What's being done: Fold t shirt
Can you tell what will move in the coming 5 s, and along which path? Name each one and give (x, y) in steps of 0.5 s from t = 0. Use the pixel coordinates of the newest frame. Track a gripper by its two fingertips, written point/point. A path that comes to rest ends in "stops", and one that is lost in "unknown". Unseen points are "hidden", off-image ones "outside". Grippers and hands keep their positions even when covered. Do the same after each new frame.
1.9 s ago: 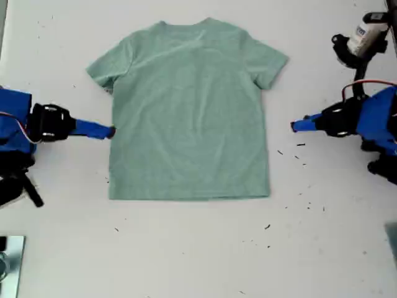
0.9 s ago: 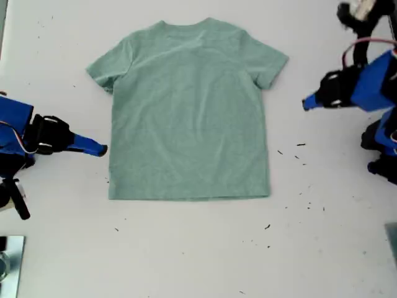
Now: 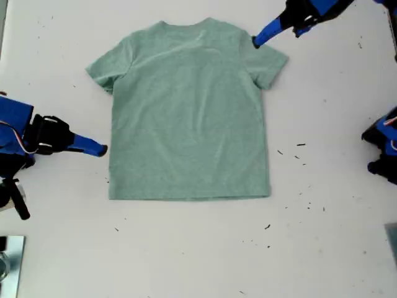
green t-shirt: (189, 109) (198, 106) (208, 102) (206, 105) (204, 108) (202, 110) stops
robot's left gripper: (103, 154)/(103, 154) (103, 154)/(103, 154) (103, 155)/(103, 155) (103, 156)/(103, 156) (103, 155)/(103, 155) (104, 155)/(105, 155) (103, 154)/(103, 154) (98, 148)/(98, 148) (114, 48)/(114, 48) (113, 30)/(138, 30) (116, 45)/(138, 44)
robot's right gripper: (296, 27)/(262, 36) (291, 58)/(268, 64) (292, 54)/(290, 55) (268, 46)/(267, 46) (229, 77)/(209, 83) (289, 64)/(277, 66) (313, 128)/(311, 129) (312, 129)/(310, 129) (308, 126)/(306, 126) stops

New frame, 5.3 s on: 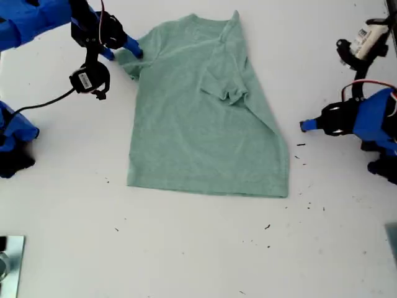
robot's left gripper: (125, 62)/(142, 62) (127, 27)/(127, 27) (194, 56)/(194, 57) (198, 53)/(214, 57) (126, 87)/(126, 87) (109, 134)/(109, 134) stops
robot's right gripper: (307, 126)/(305, 126) (307, 126)/(305, 127) (307, 126)/(305, 127) (307, 126)/(305, 127) (307, 126)/(306, 127) (308, 127)/(306, 127) (307, 127)/(305, 128) (289, 131)/(265, 139) (296, 135)/(271, 142) (301, 156)/(278, 161) (291, 165)/(270, 170)

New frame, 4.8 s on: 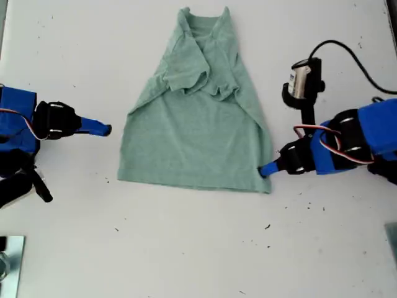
green t-shirt: (198, 116) (198, 117) (198, 117) (201, 117) (213, 121) (214, 121) (202, 120) (198, 120) stops
robot's left gripper: (109, 135)/(109, 135) (109, 135)/(109, 135) (109, 135)/(109, 135) (109, 134)/(109, 134) (109, 134)/(109, 134) (109, 134)/(109, 134) (109, 134)/(109, 134) (109, 134)/(109, 134) (109, 134)/(109, 134) (108, 137)/(108, 137) (108, 152)/(108, 152)
robot's right gripper: (293, 165)/(273, 170) (293, 159)/(271, 165) (287, 154)/(263, 161) (284, 159)/(265, 165) (281, 162)/(280, 162) (283, 153)/(282, 154) (226, 166)/(226, 166) (217, 171)/(196, 180) (285, 132)/(279, 134) (307, 140)/(306, 140) (307, 139)/(305, 140)

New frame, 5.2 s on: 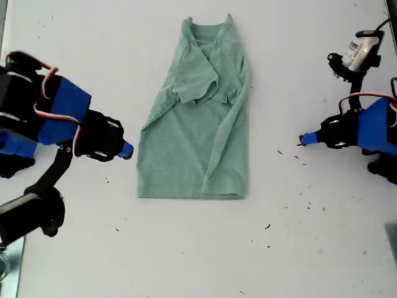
green t-shirt: (197, 120) (197, 120) (197, 120) (189, 125) (196, 120) (200, 117) (200, 117) (201, 117) (201, 117) (201, 117) (200, 120)
robot's left gripper: (131, 152)/(131, 152) (126, 142)/(147, 148) (134, 155)/(153, 160) (146, 166)/(146, 166) (152, 153)/(152, 153) (202, 165)/(202, 166) (181, 145)/(191, 150) (100, 151)/(100, 151) (118, 155)/(119, 155) (162, 181)/(184, 192) (175, 188)/(190, 195)
robot's right gripper: (307, 139)/(305, 140) (307, 139)/(305, 140) (306, 140)/(304, 141) (306, 141)/(304, 141) (306, 141)/(304, 141) (306, 141)/(304, 141) (306, 141)/(304, 141) (306, 141)/(304, 142) (290, 144)/(288, 144) (240, 169)/(213, 181) (231, 184)/(213, 190)

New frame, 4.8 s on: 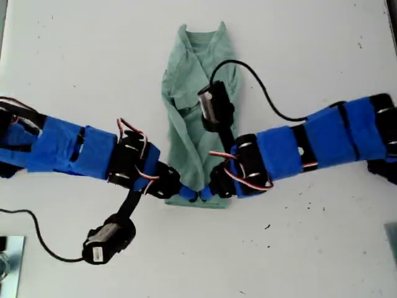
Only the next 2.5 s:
green t-shirt: (201, 117) (199, 125) (195, 137) (193, 120) (201, 94) (202, 95)
robot's left gripper: (169, 186)/(191, 197) (184, 196)/(185, 196) (173, 233)/(173, 233) (189, 116)/(190, 116) (113, 26)/(127, 21) (102, 103)/(106, 100)
robot's right gripper: (234, 179)/(208, 189) (226, 192)/(224, 192) (224, 206)/(223, 207) (213, 103)/(211, 104) (284, 28)/(267, 24) (299, 107)/(287, 106)

